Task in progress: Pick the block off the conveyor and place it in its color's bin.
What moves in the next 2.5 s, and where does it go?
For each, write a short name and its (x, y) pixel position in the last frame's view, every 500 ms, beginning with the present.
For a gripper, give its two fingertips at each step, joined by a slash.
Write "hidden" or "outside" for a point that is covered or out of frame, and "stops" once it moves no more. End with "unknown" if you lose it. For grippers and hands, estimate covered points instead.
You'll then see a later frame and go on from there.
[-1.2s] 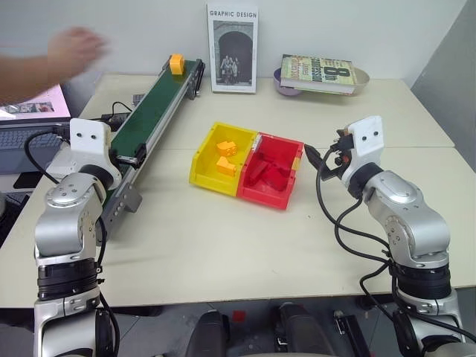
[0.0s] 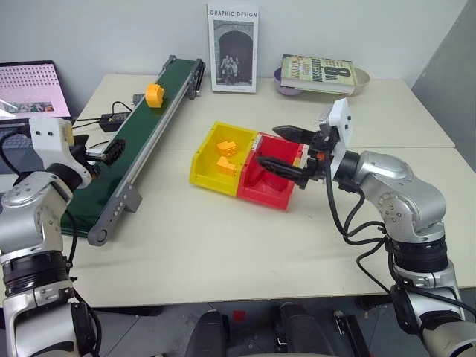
yellow-orange toy block: (154, 95) (142, 113) (128, 132) (113, 151) (124, 152) (214, 130)
left gripper: (123, 141)/(89, 136) (124, 139)/(91, 134) (125, 142)/(97, 136) (124, 147)/(101, 142) (137, 151)/(115, 145) (227, 133)/(207, 121)
right gripper: (257, 158)/(273, 129) (248, 169)/(262, 135) (247, 171)/(261, 136) (247, 171)/(261, 137) (253, 170)/(269, 137) (278, 181)/(301, 153)

